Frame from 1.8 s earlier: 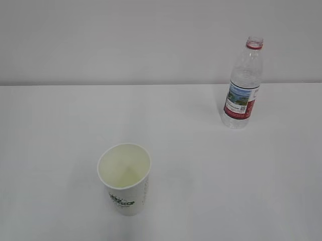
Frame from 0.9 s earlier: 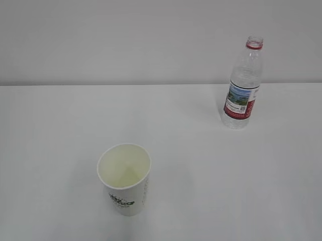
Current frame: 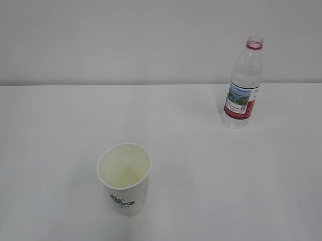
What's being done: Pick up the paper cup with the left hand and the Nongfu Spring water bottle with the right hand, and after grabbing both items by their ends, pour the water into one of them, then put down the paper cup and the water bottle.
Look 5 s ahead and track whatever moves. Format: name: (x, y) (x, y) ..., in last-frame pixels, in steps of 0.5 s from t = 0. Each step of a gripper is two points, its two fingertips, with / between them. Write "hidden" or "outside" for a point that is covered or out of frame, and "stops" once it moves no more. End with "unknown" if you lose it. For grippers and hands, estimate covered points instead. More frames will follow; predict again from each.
robot's right gripper: outside outside outside outside outside outside outside outside outside outside (304, 45)/outside

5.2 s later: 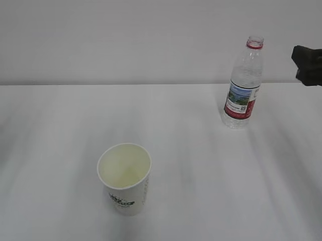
robot's left gripper: outside outside/(12, 96) (13, 126)/(35, 130) (23, 172)/(43, 179) (18, 170)/(38, 177) (28, 173)/(40, 178) (34, 176)/(44, 181) (26, 171)/(52, 186) (31, 159)/(60, 173) (33, 160)/(60, 173) (34, 160)/(60, 174)
robot's right gripper: (296, 56)/outside (292, 91)/(321, 87) (293, 126)/(321, 121) (278, 163)/(305, 155) (277, 163)/(304, 154) (273, 165)/(299, 156) (271, 167)/(297, 155) (265, 144)/(291, 130) (262, 133)/(289, 122) (267, 128)/(295, 119) (261, 119)/(288, 109)

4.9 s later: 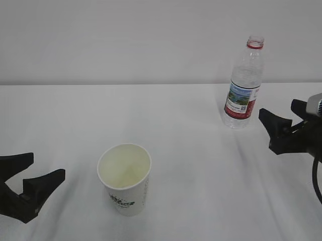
clear water bottle with red label: (243, 85) (243, 85) (244, 85) (244, 84) (244, 83) (241, 79) (237, 77) (235, 78) (239, 78) (251, 74) (268, 70)
robot's left gripper: (34, 160)/(60, 173) (34, 161)/(60, 173) (35, 161)/(60, 173) (35, 161)/(60, 173) (35, 161)/(60, 173) (35, 161)/(60, 173) (35, 161)/(60, 173) (35, 161)/(59, 173) (35, 161)/(59, 173) (35, 161)/(59, 173) (43, 165)/(66, 179)
robot's right gripper: (263, 117)/(290, 107) (249, 114)/(274, 105) (235, 113)/(257, 105) (234, 102)/(256, 94) (232, 95)/(254, 87) (228, 90)/(249, 83) (220, 89)/(240, 81) (220, 89)/(238, 82) (223, 95)/(241, 87) (233, 88)/(253, 79) (248, 82)/(270, 71)

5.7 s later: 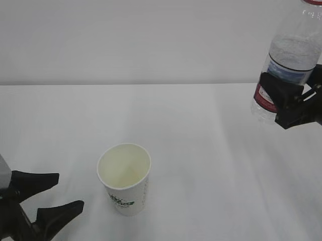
white paper cup: (125, 179) (125, 179) (125, 179) (125, 179) (125, 179) (126, 178) (127, 178) (127, 178) (129, 177) (130, 178) (120, 162)
robot's left gripper: (57, 181)/(78, 203) (66, 188)/(84, 216) (68, 174)/(87, 195) (58, 137)/(72, 150) (68, 150)/(76, 168) (89, 169)/(90, 197) (101, 162)/(105, 192) (112, 180)/(114, 212) (118, 174)/(122, 206) (130, 175)/(133, 209) (130, 177)/(133, 203)

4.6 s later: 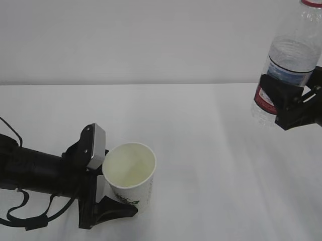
white paper cup: (130, 178) (117, 159) (105, 140) (95, 115) (93, 106) (110, 121) (139, 148) (155, 165) (160, 166) (174, 165) (179, 152)
clear water bottle with red label: (290, 65) (290, 65) (290, 65) (289, 66) (286, 70) (282, 73) (278, 76) (275, 80) (270, 84) (266, 86) (265, 85)
robot's left gripper: (130, 175)/(133, 208) (130, 178)/(133, 203) (108, 146)/(115, 166) (100, 118)/(108, 139) (99, 112)/(106, 134) (125, 134)/(129, 161) (144, 151)/(147, 184) (158, 168)/(160, 205) (157, 167)/(159, 203) (172, 163)/(176, 199) (179, 156)/(185, 191)
robot's right gripper: (263, 84)/(289, 71) (263, 84)/(289, 71) (263, 84)/(289, 71) (263, 86)/(289, 74) (261, 93)/(285, 80) (259, 95)/(283, 81) (256, 100)/(279, 85) (253, 105)/(275, 89) (249, 108)/(270, 91) (246, 112)/(267, 93) (244, 111)/(265, 92)

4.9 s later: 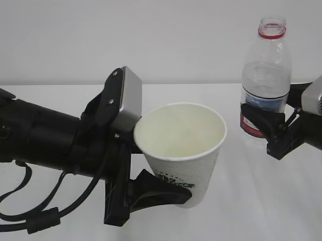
white paper cup: (180, 153) (175, 151) (169, 145) (166, 133) (166, 136) (167, 138) (167, 138) (167, 139) (168, 137) (169, 132) (171, 127)
clear water bottle with red label: (265, 85) (264, 84) (263, 82) (265, 79) (266, 76) (268, 72) (269, 67) (270, 63) (267, 54) (263, 45) (261, 40)
robot's left gripper: (177, 154)/(183, 189) (169, 155)/(174, 188) (166, 141)/(173, 172) (159, 139)/(166, 169) (161, 141)/(166, 172) (161, 142)/(167, 173) (161, 142)/(167, 173) (162, 144)/(167, 175) (164, 142)/(170, 172) (167, 134)/(174, 164) (167, 134)/(175, 163)
robot's right gripper: (245, 112)/(266, 93) (243, 110)/(263, 91) (242, 111)/(263, 91) (242, 108)/(262, 89) (243, 107)/(263, 86) (249, 97)/(271, 75) (252, 96)/(275, 74) (254, 93)/(277, 71) (250, 84)/(272, 56) (247, 79)/(268, 48) (244, 67)/(264, 34)

